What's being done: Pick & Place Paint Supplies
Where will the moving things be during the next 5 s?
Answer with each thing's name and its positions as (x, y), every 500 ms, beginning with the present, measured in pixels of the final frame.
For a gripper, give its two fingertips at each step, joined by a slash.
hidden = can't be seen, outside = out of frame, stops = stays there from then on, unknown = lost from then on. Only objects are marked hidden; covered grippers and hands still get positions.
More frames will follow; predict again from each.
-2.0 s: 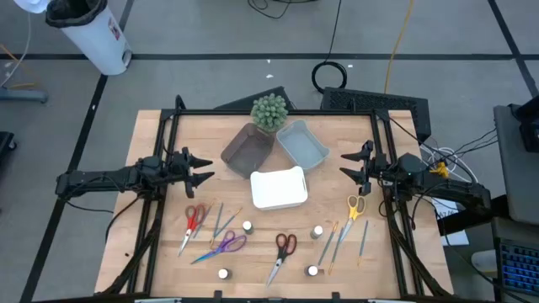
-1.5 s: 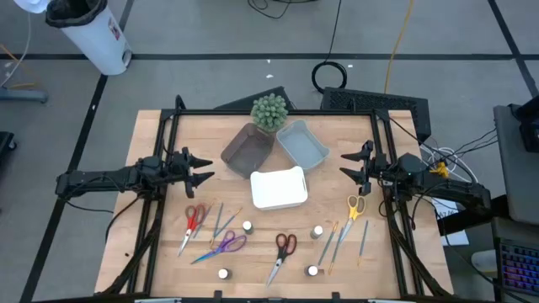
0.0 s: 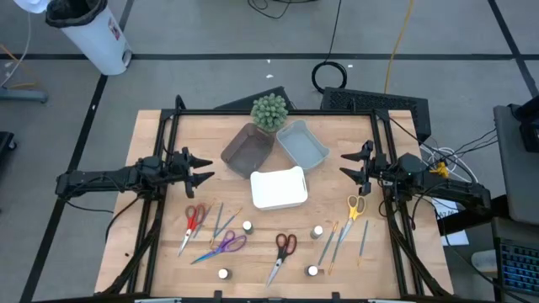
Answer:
robot's left gripper: (213, 163)/(215, 173) (213, 163)/(215, 173) (213, 163)/(215, 173) (213, 163)/(215, 173) (213, 163)/(215, 174) (213, 163)/(215, 174) (213, 161)/(214, 171) (204, 181)/(209, 187) (207, 191)/(214, 197) (208, 194)/(215, 202) (213, 197)/(214, 198)

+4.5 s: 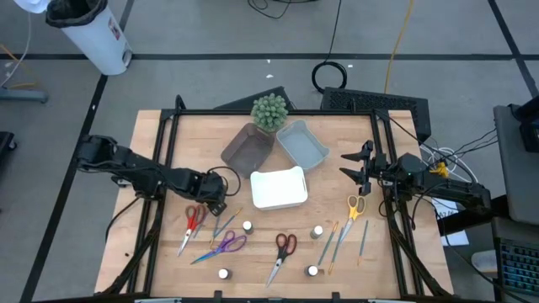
blue paintbrush: (202, 222) (203, 221) (212, 199) (215, 188) (217, 183) (217, 198) (212, 210) (203, 223) (217, 202) (225, 152) (228, 132)
robot's left gripper: (208, 194)/(215, 202) (213, 197)/(214, 198) (220, 192)/(220, 192) (224, 177)/(224, 177) (222, 166)/(222, 166) (211, 192)/(211, 192) (206, 202)/(206, 202) (195, 220)/(195, 220) (206, 210)/(206, 210) (220, 130)/(220, 130) (231, 111)/(231, 111)

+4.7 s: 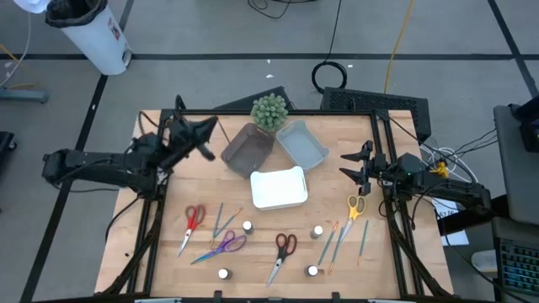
blue paintbrush: (223, 130) (232, 134) (238, 140) (239, 147) stops
robot's left gripper: (218, 116)/(218, 116) (242, 113)/(242, 113) (248, 125)/(248, 125) (243, 133)/(243, 133) (242, 132)/(243, 133) (237, 126)/(244, 133) (219, 153)/(227, 162) (210, 201)/(216, 212) (220, 208)/(224, 220) (236, 200)/(239, 212) (236, 202)/(239, 215)

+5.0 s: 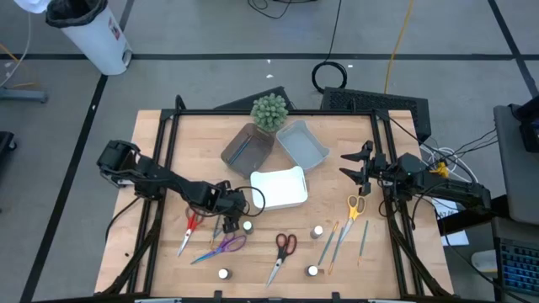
blue paintbrush: (227, 223) (227, 223) (227, 223) (220, 216) (223, 209) (228, 195) (232, 181) (237, 173) (231, 181) (220, 205) (218, 218)
robot's left gripper: (236, 202)/(239, 215) (236, 203)/(239, 212) (237, 207)/(238, 209) (238, 206)/(238, 207) (243, 202)/(243, 202) (243, 181)/(243, 181) (243, 165)/(243, 165) (245, 156)/(245, 156) (235, 161)/(235, 161) (216, 208)/(216, 208) (215, 215)/(215, 215)

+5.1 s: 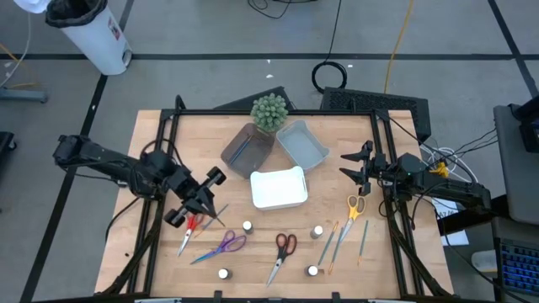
blue paintbrush: (218, 220) (219, 219) (225, 212) (237, 193) (235, 156) (212, 140) (202, 133) (202, 132) (211, 138) (225, 147) (238, 156)
robot's left gripper: (216, 217)/(216, 217) (215, 218)/(215, 219) (223, 213)/(223, 213) (239, 188)/(239, 188) (237, 143)/(237, 143) (208, 125)/(208, 125) (201, 122)/(201, 122) (202, 122)/(202, 122) (203, 121)/(203, 121) (232, 128)/(232, 128) (248, 143)/(248, 143)

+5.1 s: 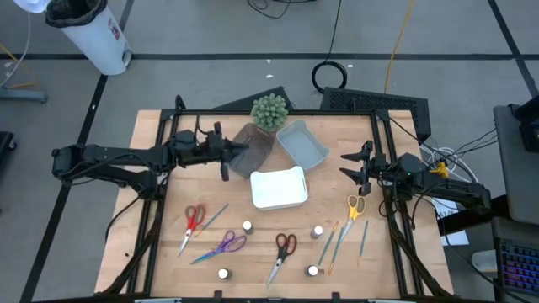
blue paintbrush: (241, 157) (243, 144) (243, 143) (243, 145) (243, 148) (244, 151) (245, 154) stops
robot's left gripper: (250, 148)/(250, 148) (247, 132)/(247, 132) (249, 130)/(249, 130) (248, 131)/(248, 131) (247, 134)/(247, 134) (247, 132)/(247, 132) (242, 129)/(248, 135) (244, 148)/(249, 158) (216, 210)/(220, 220) (198, 226)/(205, 235) (197, 231)/(203, 239)

